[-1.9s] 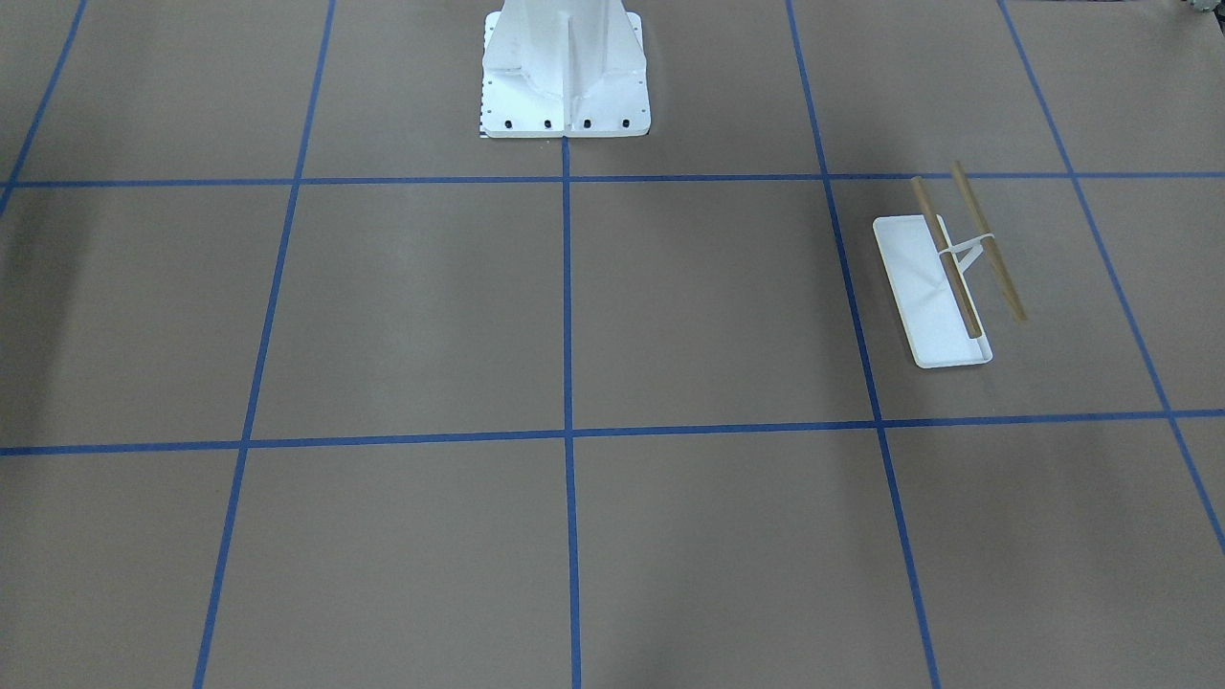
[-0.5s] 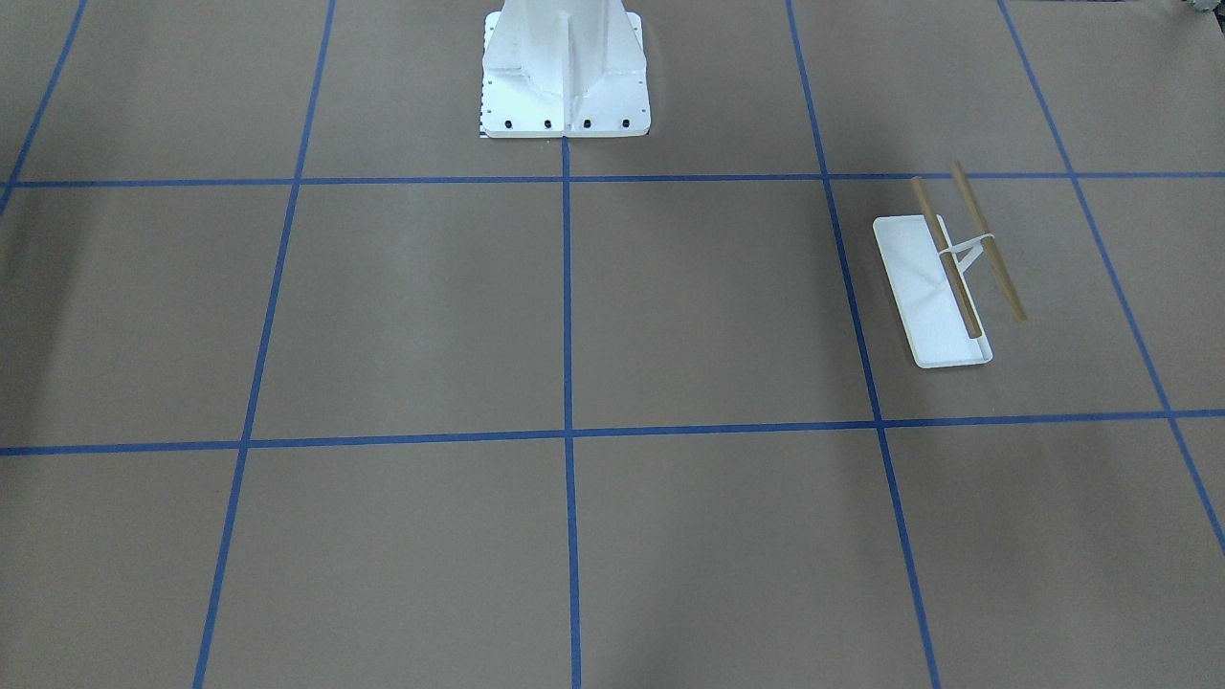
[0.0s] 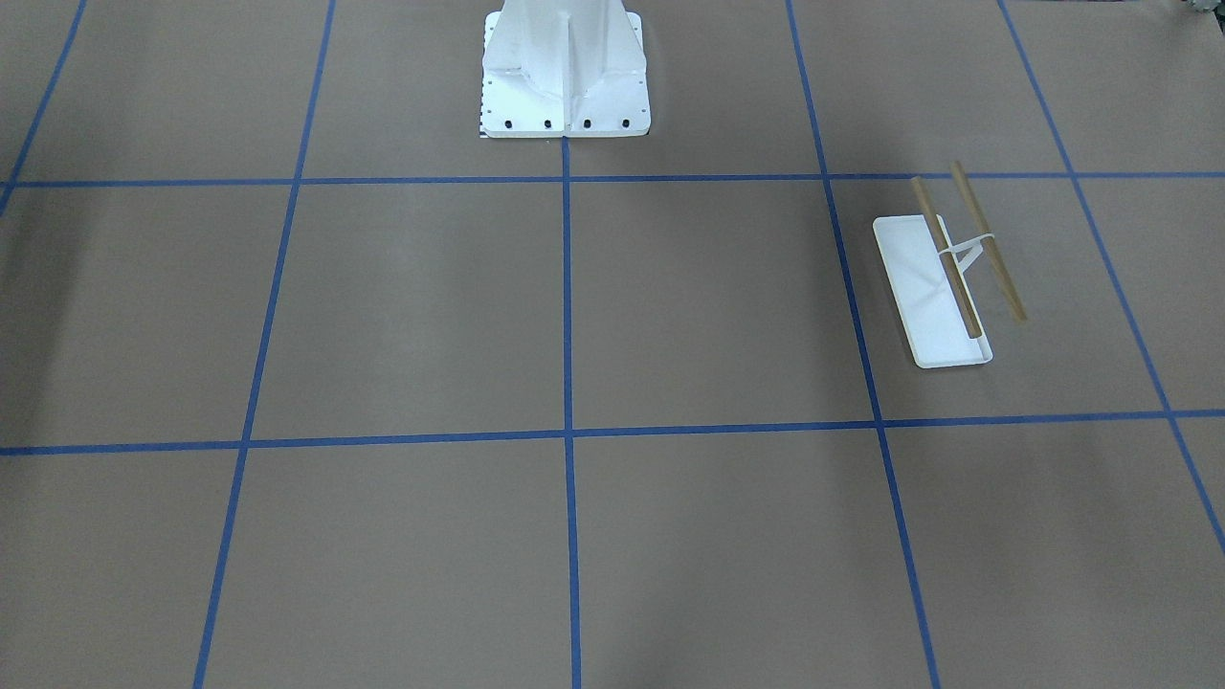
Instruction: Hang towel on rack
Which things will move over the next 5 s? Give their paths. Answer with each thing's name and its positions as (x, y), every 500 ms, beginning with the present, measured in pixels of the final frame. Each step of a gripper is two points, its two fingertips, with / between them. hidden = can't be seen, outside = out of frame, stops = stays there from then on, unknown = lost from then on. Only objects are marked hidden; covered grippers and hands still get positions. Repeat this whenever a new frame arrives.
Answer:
robot's left gripper: outside outside outside outside outside outside outside outside outside outside outside/(1206, 301)

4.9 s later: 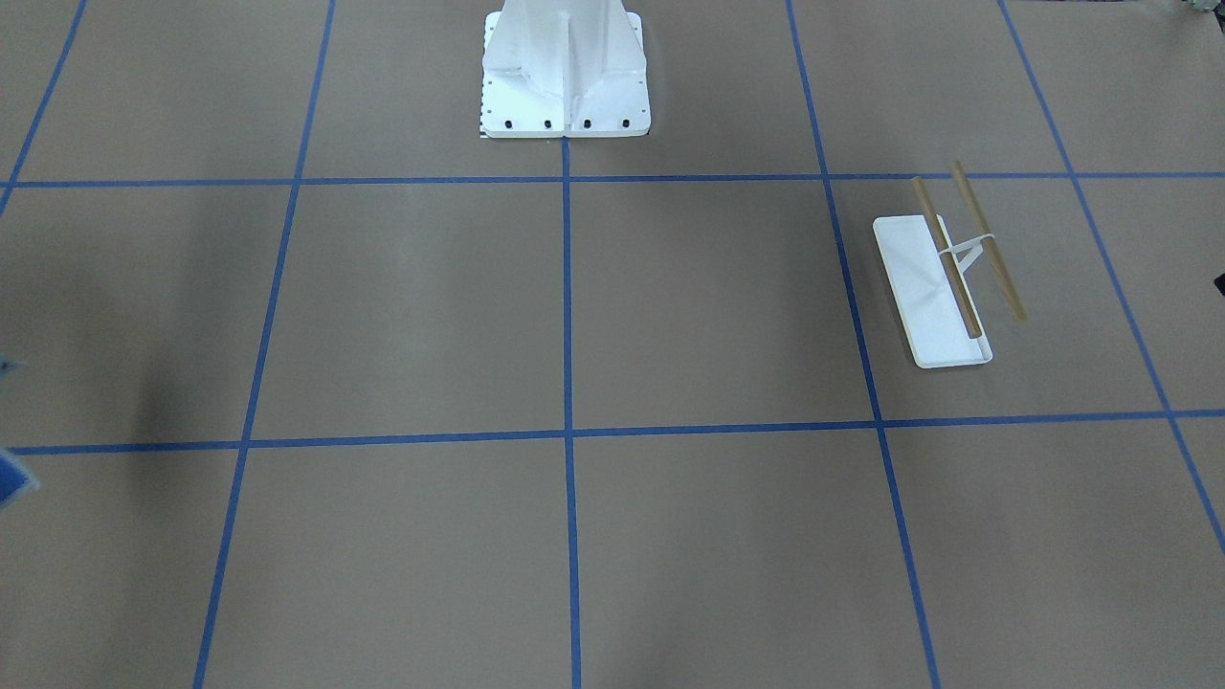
blue towel: (4, 459) (209, 332) (370, 265) (444, 249) (465, 246) (484, 243) (482, 243) (481, 243) (484, 253) (488, 264) (621, 292)
robot's left gripper: outside/(1223, 294) (1131, 334)/(1071, 341) (936, 324)/(875, 340) (731, 267)/(664, 287) (591, 232)/(517, 247) (547, 254)/(471, 270) (531, 269)/(480, 281) (524, 264)/(475, 275) (506, 269)/(494, 271) (514, 278)/(512, 279) (628, 271)/(627, 271)
robot's right gripper: outside (150, 306)/(145, 308) (357, 219)/(353, 221) (437, 202)/(433, 203) (460, 199)/(457, 200) (461, 197)/(458, 198) (459, 196)/(455, 198) (461, 197)/(457, 199) (457, 199)/(453, 201) (440, 197)/(430, 201) (326, 173)/(243, 190)

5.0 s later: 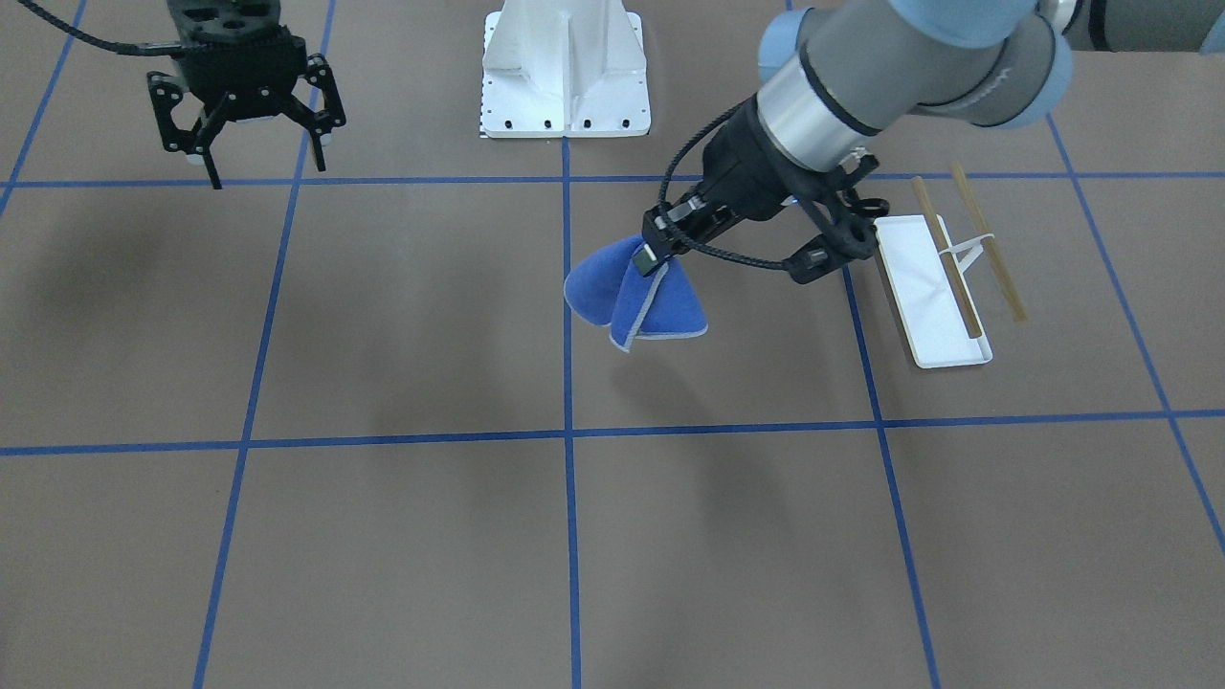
blue towel: (634, 295) (766, 274) (898, 253) (947, 249) (960, 249) (967, 249) (966, 250) (957, 251) stops
robot's left gripper: (642, 269)/(641, 269) (812, 242)/(811, 242) (948, 222)/(947, 222) (1016, 216)/(1016, 216) (1049, 230)/(1048, 230) (1055, 237)/(1054, 237) (1077, 242)/(1062, 244) (1136, 259)/(1086, 271) outside/(1180, 303) outside outside
robot's right gripper: (315, 172)/(224, 188) (195, 197)/(88, 203) (71, 249)/outside outside outside outside outside outside outside outside outside

